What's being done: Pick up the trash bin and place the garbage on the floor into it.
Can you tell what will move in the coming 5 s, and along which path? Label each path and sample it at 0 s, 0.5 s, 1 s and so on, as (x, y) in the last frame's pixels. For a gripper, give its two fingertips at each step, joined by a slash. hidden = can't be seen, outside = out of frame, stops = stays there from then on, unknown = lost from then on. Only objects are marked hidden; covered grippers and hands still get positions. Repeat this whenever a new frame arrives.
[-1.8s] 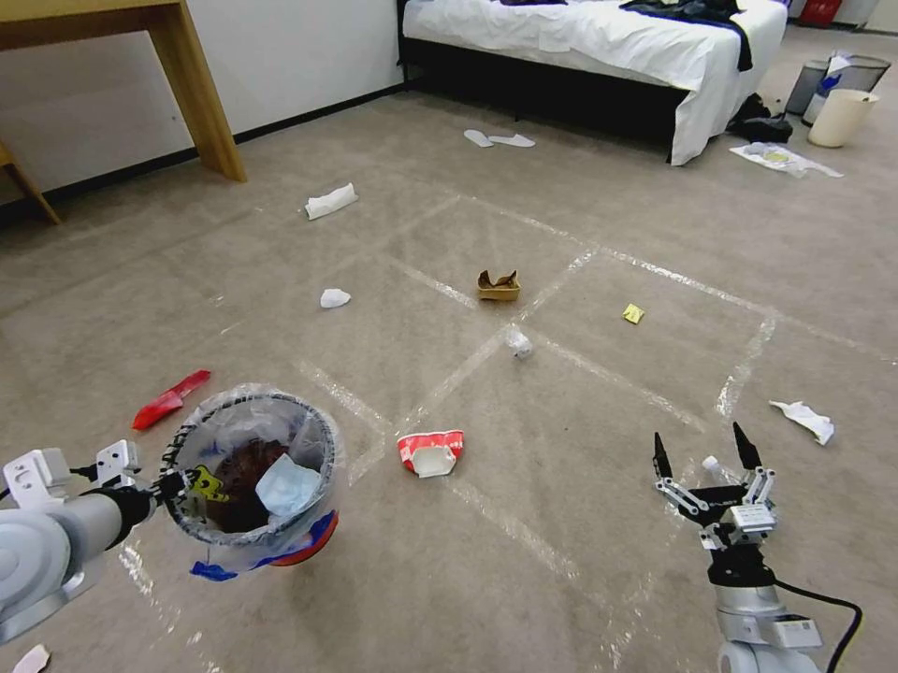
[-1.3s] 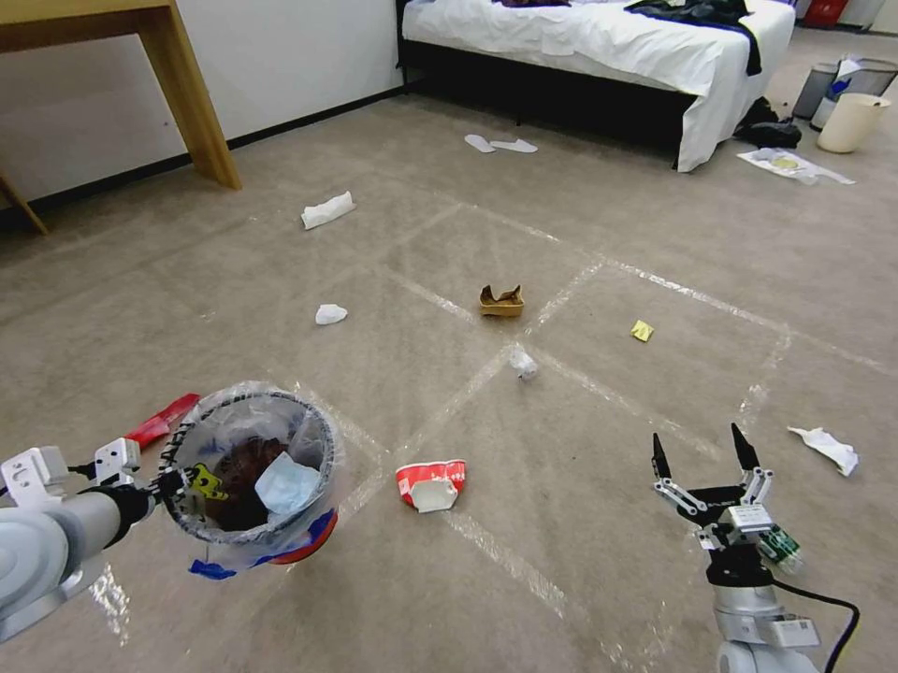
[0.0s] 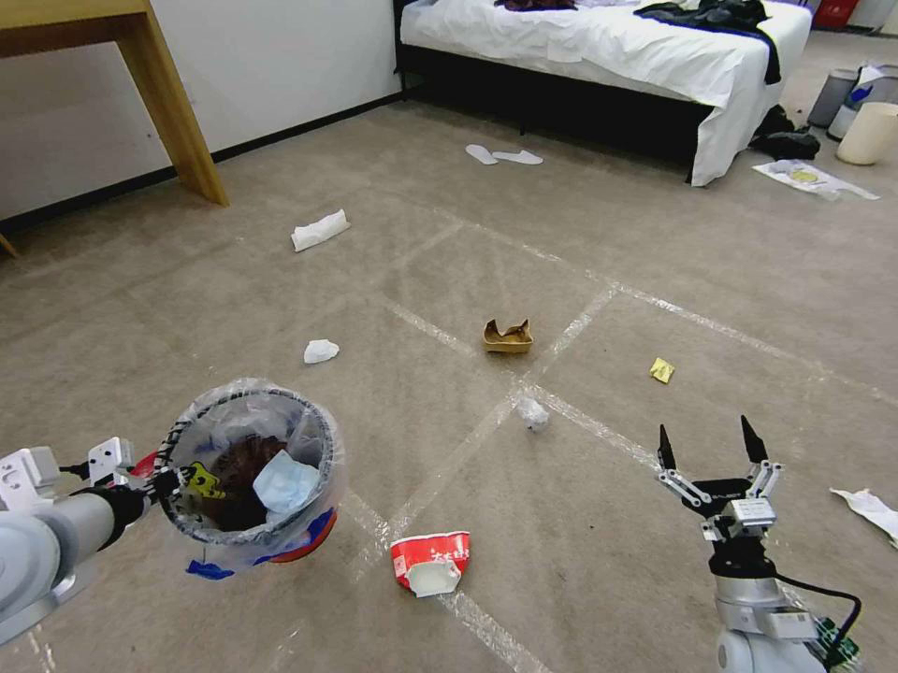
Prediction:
trash bin with plastic liner: (250, 478) (247, 481) (243, 484) (237, 490) (230, 492) (224, 496) (222, 498) (228, 495) (229, 496) stops
crushed red and white paper cup: (431, 562) (431, 562) (431, 561) (431, 561) (431, 561) (431, 561) (430, 561) (428, 561) (427, 562) (420, 557) (411, 498)
robot's left gripper: (192, 471)/(193, 471) (189, 468)/(190, 467) (184, 477)/(186, 477) (178, 490)/(179, 489) (168, 489)/(169, 488) (163, 495)/(164, 494) (159, 496)/(160, 495) (167, 493)/(168, 492) (169, 492)/(170, 492) (173, 492)/(174, 491) (176, 490)/(177, 489)
robot's right gripper: (747, 421)/(665, 429) (738, 391)/(660, 402) (622, 310)/(571, 349) (477, 403)/(478, 461) (446, 457)/(471, 508) (442, 516)/(468, 566) (417, 531)/(441, 580) (424, 532)/(447, 580) (423, 538)/(443, 587) (420, 537)/(430, 570) (414, 533)/(415, 541)

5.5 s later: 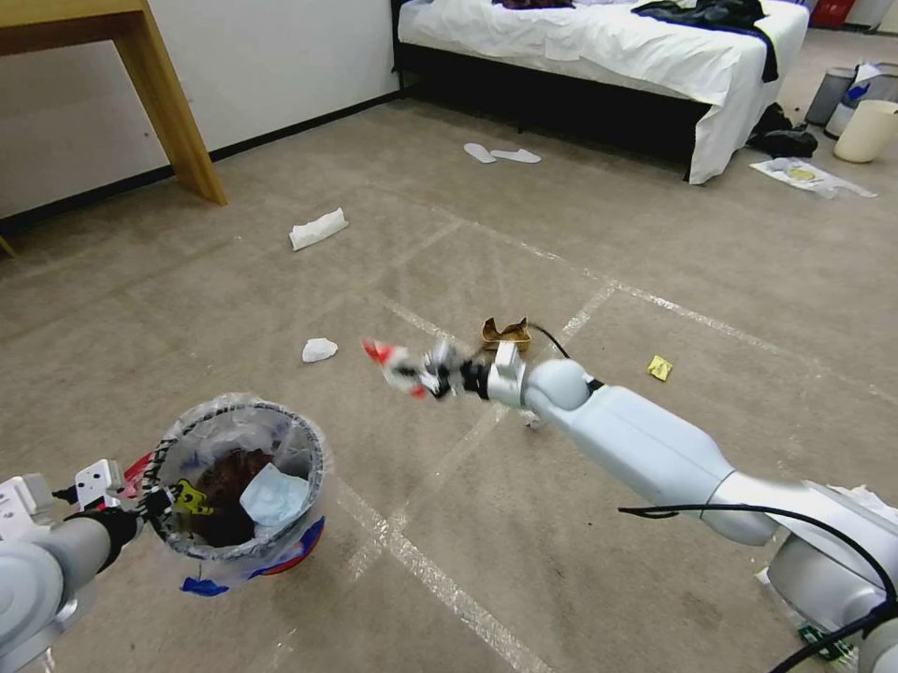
trash bin with plastic liner: (237, 494) (243, 485) (244, 484) (250, 485) (256, 487) (256, 488) (258, 488) (257, 489) (254, 492) (252, 494) (261, 494)
crushed red and white paper cup: (397, 367) (295, 336) (258, 428) (253, 447) (247, 449) (248, 442) (267, 470) (277, 492) (274, 494) (273, 495) (282, 495)
robot's left gripper: (179, 489)/(181, 489) (186, 482)/(187, 481) (189, 482)/(190, 481) (194, 479)/(195, 478) (203, 481)/(204, 481) (204, 485)/(205, 484) (203, 481)/(204, 480) (202, 480)/(203, 480) (200, 487)/(201, 486) (191, 488)/(192, 488) (201, 488)/(202, 487)
robot's right gripper: (391, 360)/(391, 360) (291, 345)/(291, 346) (260, 427)/(260, 427) (255, 452)/(255, 453) (248, 450)/(248, 450) (247, 431)/(241, 454) (263, 413)/(250, 474) (265, 408)/(253, 475) (245, 306)/(221, 373) (423, 192)/(375, 216) (650, 290)/(592, 299)

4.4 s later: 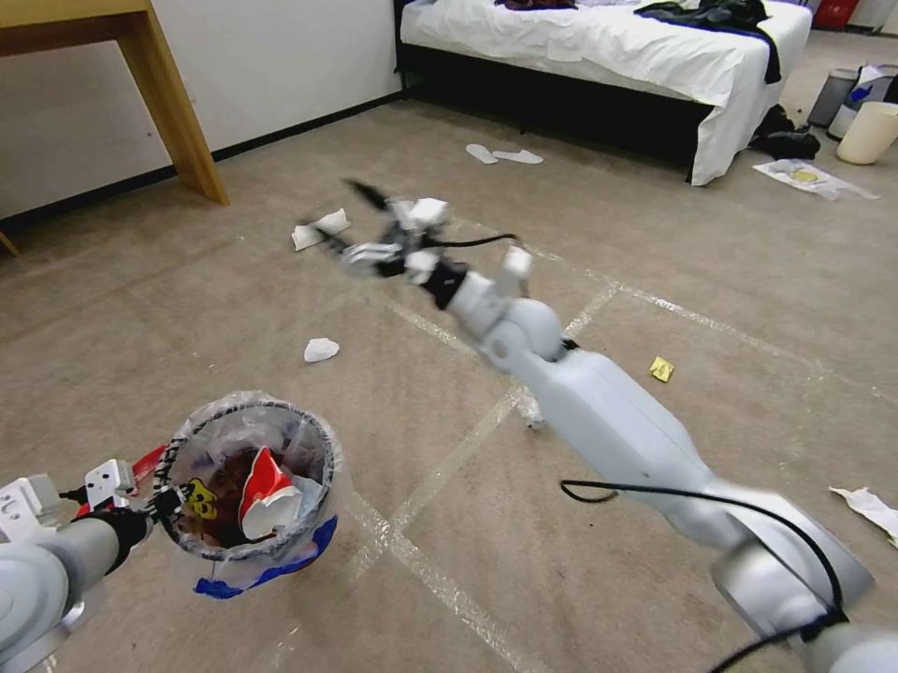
trash bin with plastic liner: (250, 494) (259, 494) (267, 489) (272, 487) (275, 488) (271, 487) (264, 480) (262, 480) (263, 481) (260, 481) (252, 482)
crushed red and white paper cup: (271, 495) (280, 495) (288, 491) (295, 489) (297, 489) (295, 488) (286, 482) (285, 482) (286, 483) (283, 484) (275, 485)
crumpled clear plastic wrap: (532, 411) (532, 411) (532, 411) (532, 411) (532, 412) (533, 419) (537, 436) (540, 457) (547, 489) (555, 526) (562, 568)
robot's left gripper: (191, 488)/(192, 488) (198, 486)/(199, 486) (210, 482)/(211, 481) (216, 480)/(216, 480) (218, 480)/(219, 480) (214, 481)/(215, 481) (207, 476)/(208, 475) (206, 475)/(207, 474) (207, 476)/(208, 475) (202, 476)/(202, 475) (199, 477)/(200, 476)
robot's right gripper: (348, 181)/(305, 223) (620, 279)/(565, 289) (729, 362)/(661, 367) (748, 387)/(674, 393) (747, 399)/(672, 405) (733, 401)/(661, 408) (720, 398)/(650, 405) (709, 399)/(641, 407) stops

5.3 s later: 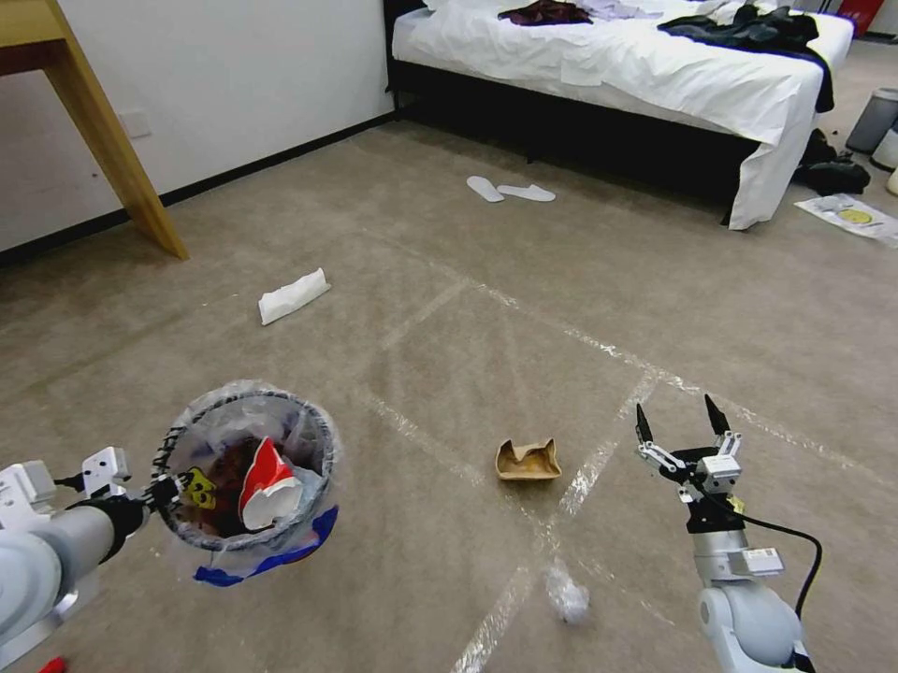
trash bin with plastic liner: (247, 482) (224, 495) (212, 495) (205, 493) (203, 492) (207, 499) (209, 506) (209, 505) (213, 506) stops
crushed red and white paper cup: (271, 485) (246, 499) (240, 498) (236, 495) (234, 495) (240, 502) (241, 509) stops
crumpled clear plastic wrap: (567, 593) (568, 600) (568, 600) (568, 600) (568, 600) (568, 600) (567, 602) (563, 604) (557, 611) (556, 608) (559, 597)
blue denim garment: hidden hidden hidden hidden hidden hidden hidden (821, 42) (775, 47) stops
robot's left gripper: (190, 478)/(191, 477) (160, 492)/(161, 491) (147, 493)/(148, 492) (142, 494)/(143, 493) (139, 497)/(139, 496) (144, 506)/(145, 505) (146, 512)/(147, 511) (146, 511)/(147, 510) (152, 511)/(153, 511) stops
robot's right gripper: (710, 400)/(641, 408) (713, 395)/(646, 402) (694, 398)/(632, 413) (651, 420)/(609, 449) (612, 502)/(613, 561) (587, 559)/(605, 624) (561, 556)/(570, 618) (557, 566)/(566, 629) (559, 577)/(569, 641) (542, 580)/(550, 640) (549, 588)/(552, 617)

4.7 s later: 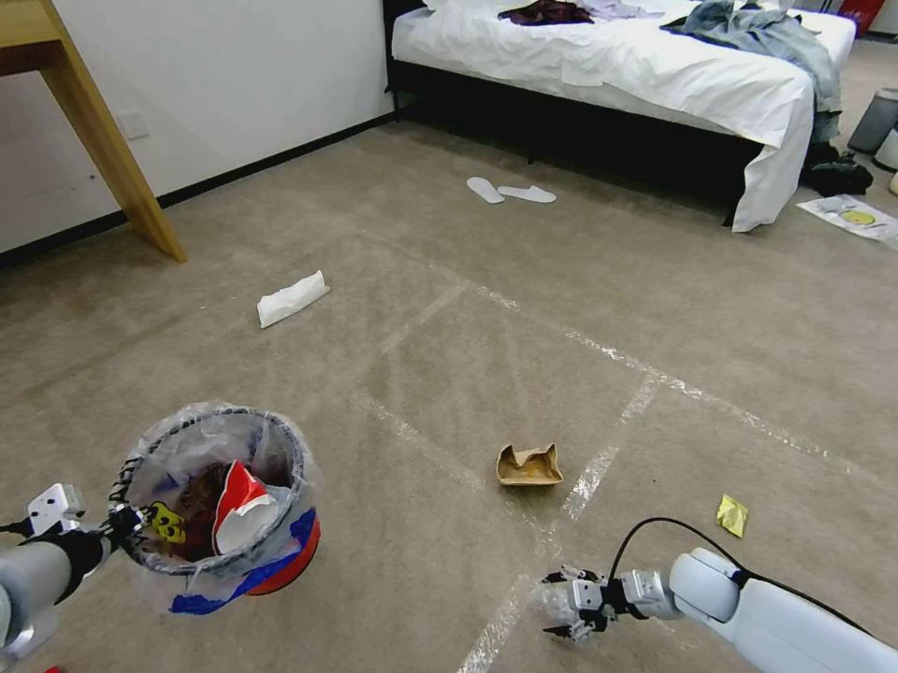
trash bin with plastic liner: (216, 506) (217, 504) (227, 498) (240, 492) (247, 488) (250, 487) stops
crushed red and white paper cup: (247, 509) (248, 507) (258, 501) (271, 495) (279, 490) stops
crumpled clear plastic wrap: (557, 606) (560, 591) (537, 427) (461, 276) (334, 292) (251, 334) (217, 373) (232, 395) (263, 445) (288, 493) (290, 501)
robot's left gripper: (153, 512)/(154, 512) (154, 509)/(155, 509) (165, 505)/(166, 504) (188, 487)/(189, 487) (190, 487)/(191, 486) (191, 490)/(191, 489) stops
robot's right gripper: (542, 582)/(548, 630) (550, 593)/(552, 608) (513, 438)/(513, 439) (494, 211)/(494, 211) (335, 266)/(334, 266) (220, 326)/(220, 326) (200, 371)/(200, 371) (220, 386)/(220, 387) (246, 387)/(231, 427) (243, 375)/(218, 443) (238, 336)/(205, 400)

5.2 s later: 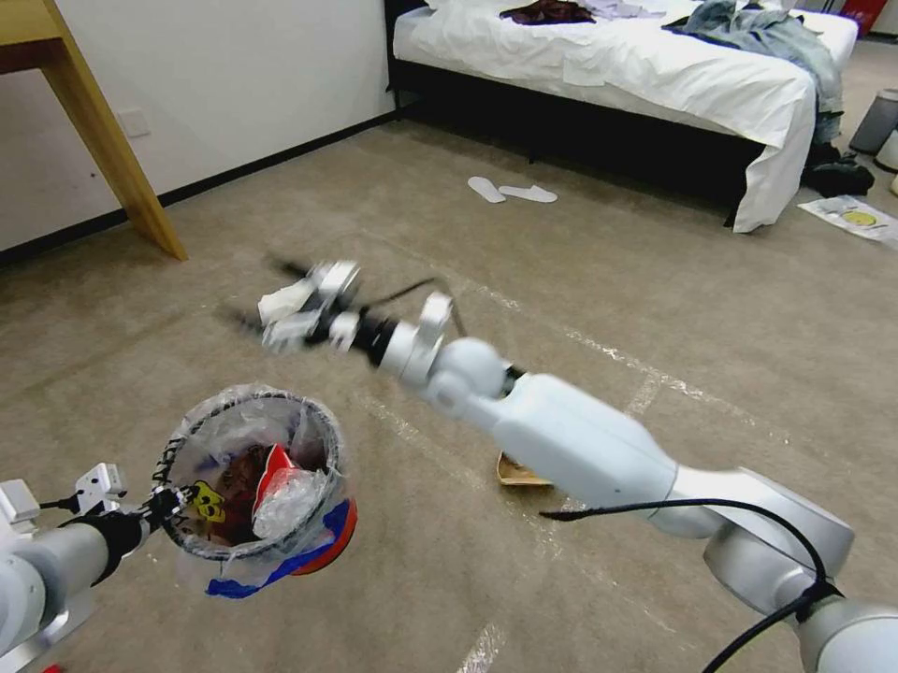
trash bin with plastic liner: (255, 489) (241, 489) (236, 494) (229, 499) (230, 501) stops
crushed red and white paper cup: (285, 492) (271, 491) (265, 495) (260, 499) (261, 501) stops
crumpled clear plastic wrap: (290, 502) (278, 502) (274, 506) (268, 510) (269, 512) (271, 513) stops
blue denim garment: (772, 46) (772, 46) (772, 46) (772, 46) (772, 46) (772, 46) (778, 48) (784, 50) (791, 52) (800, 54) (805, 55)
robot's left gripper: (196, 492)/(197, 491) (181, 489)/(182, 489) (174, 495)/(175, 494) (163, 499)/(164, 498) (165, 503)/(165, 502) (169, 503)/(170, 502) (170, 504)/(171, 503) stops
robot's right gripper: (273, 256)/(227, 305) (536, 234)/(485, 254) (658, 310)/(598, 325) (672, 355)/(610, 369) (671, 390)/(608, 405) (653, 396)/(592, 413) (644, 398)/(584, 416) (643, 398)/(583, 417) (647, 402)/(586, 422) (646, 402)/(585, 422) (641, 397)/(581, 421)

